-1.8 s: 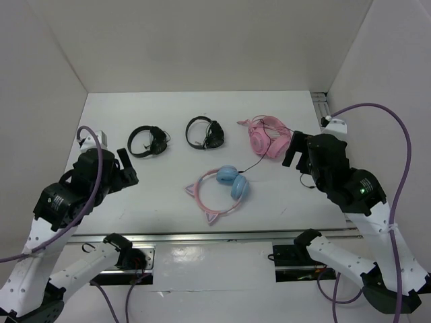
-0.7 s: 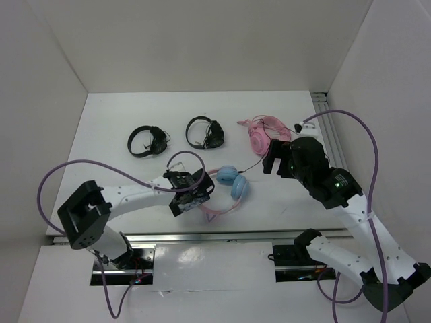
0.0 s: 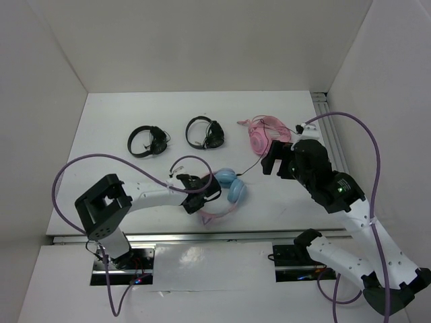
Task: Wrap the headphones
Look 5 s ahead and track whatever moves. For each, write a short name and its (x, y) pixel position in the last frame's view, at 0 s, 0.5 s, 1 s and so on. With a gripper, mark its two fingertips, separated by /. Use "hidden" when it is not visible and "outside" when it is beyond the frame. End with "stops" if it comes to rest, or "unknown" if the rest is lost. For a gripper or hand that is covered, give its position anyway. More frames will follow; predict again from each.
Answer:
pink and blue cat-ear headphones: (218, 193) (181, 174) (152, 155) (145, 144) (145, 143) (150, 149) (190, 182) (210, 201) (203, 192) (194, 169) (182, 136)
robot's left gripper: (195, 208)/(195, 207) (164, 186)/(165, 186) (107, 153)/(108, 153) (112, 145)/(113, 145) (107, 144)/(108, 144) (105, 145)/(105, 145) (179, 166)/(179, 166) (197, 177)/(197, 177) (181, 167)/(182, 168) (173, 155)/(173, 155) (145, 129)/(145, 129)
robot's right gripper: (263, 161)/(287, 163) (252, 172)/(270, 164) (227, 171)/(244, 157) (217, 159)/(233, 143) (218, 156)/(223, 151) (230, 150)/(230, 150) (240, 143)/(240, 143) (225, 160)/(225, 160) (213, 166)/(213, 166) (189, 170)/(191, 167) (184, 172)/(184, 171)

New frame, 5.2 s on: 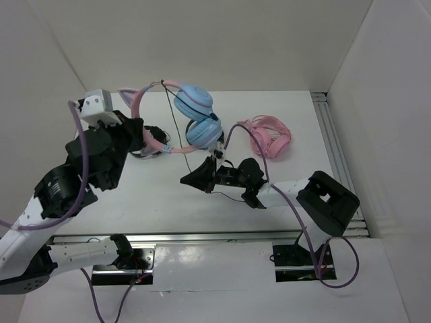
pink and blue cat-ear headphones: (175, 118) (178, 123) (185, 150) (192, 176) (194, 180) (196, 180) (192, 175) (183, 158) (172, 143) (171, 131) (177, 158)
robot's left gripper: (140, 118)/(140, 118) (145, 113)/(145, 113) (157, 141)/(157, 141) (168, 166)/(168, 166) (170, 170)/(171, 170) (172, 168)/(173, 169) (168, 164)/(168, 164) (155, 145)/(155, 146) (144, 145)/(144, 145) (138, 134)/(138, 134) (147, 151)/(148, 151)
robot's right gripper: (180, 180)/(180, 180) (176, 193)/(176, 193) (182, 187)/(182, 187) (203, 173)/(204, 172) (215, 151)/(216, 149) (217, 141)/(217, 141) (207, 139)/(207, 139) (189, 161)/(190, 160) (184, 167)/(184, 166) (174, 199)/(174, 199) (186, 192)/(187, 192)

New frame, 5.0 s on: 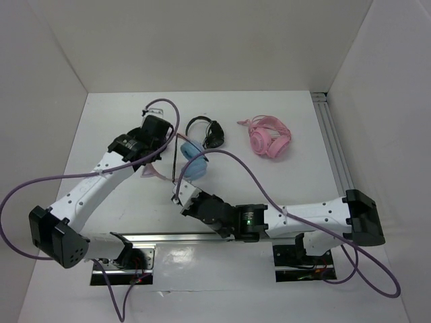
pink and blue cat-ear headphones: (176, 157) (195, 176) (200, 174) (203, 172) (205, 170) (206, 171) (192, 199) (191, 188) (193, 155) (197, 140) (203, 140)
robot's left gripper: (147, 151)/(148, 151) (170, 164)/(170, 164) (179, 166)/(179, 166) (182, 161)/(183, 161) (184, 161)/(184, 161) (185, 159)/(185, 159) (171, 181)/(171, 181) (168, 178)/(168, 178) (163, 148)/(163, 148) (166, 145)/(166, 145) (173, 148)/(174, 148)
robot's right gripper: (187, 192)/(187, 192) (199, 178)/(199, 178) (206, 164)/(206, 164) (212, 155)/(212, 155) (213, 154)/(213, 154) (213, 151)/(213, 150) (225, 120)/(225, 120) (219, 137)/(226, 132) (224, 173)/(232, 163) (204, 198)/(210, 188) (199, 182)/(207, 173)

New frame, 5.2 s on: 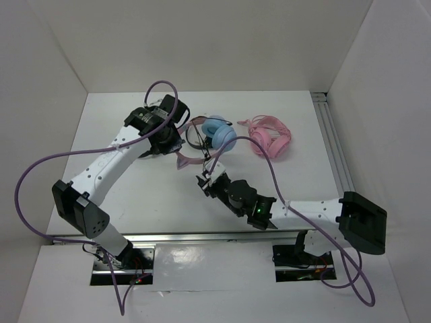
pink and blue cat-ear headphones: (205, 140) (202, 140) (198, 147) (204, 165) (210, 172) (212, 179) (210, 180) (206, 190) (202, 198) (192, 188) (164, 177)
robot's left gripper: (176, 150)/(176, 149) (173, 150)/(174, 150) (167, 150)/(167, 150) (179, 163)/(179, 163) (186, 166)/(186, 166) (187, 172)/(187, 172) (185, 173)/(185, 174) (181, 176)/(181, 176) (180, 189)/(180, 190) (171, 178)/(171, 178) (135, 187)/(135, 187)
robot's right gripper: (196, 176)/(205, 167) (195, 170)/(195, 170) (201, 177)/(201, 177) (203, 173)/(203, 172) (212, 155)/(212, 155) (217, 148)/(217, 148) (212, 149)/(212, 149) (210, 145)/(212, 143) (217, 133)/(227, 129) (222, 120)/(244, 115) (225, 122)/(248, 115)

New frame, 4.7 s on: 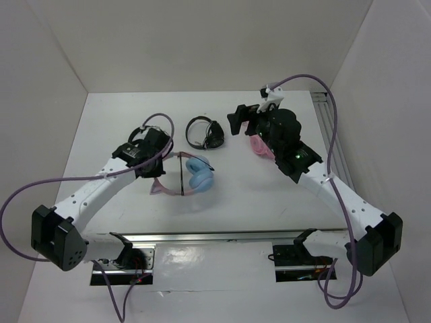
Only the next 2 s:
pink and blue cat-ear headphones: (183, 174) (149, 180) (141, 180) stops
robot's left gripper: (155, 173)/(156, 173) (126, 197)/(127, 197) (125, 202)/(127, 198) (117, 203)/(130, 183) (98, 155)/(121, 142)
robot's right gripper: (228, 115)/(251, 110) (220, 126)/(243, 119) (212, 134)/(234, 125) (205, 139)/(227, 130) (224, 153)/(250, 143)

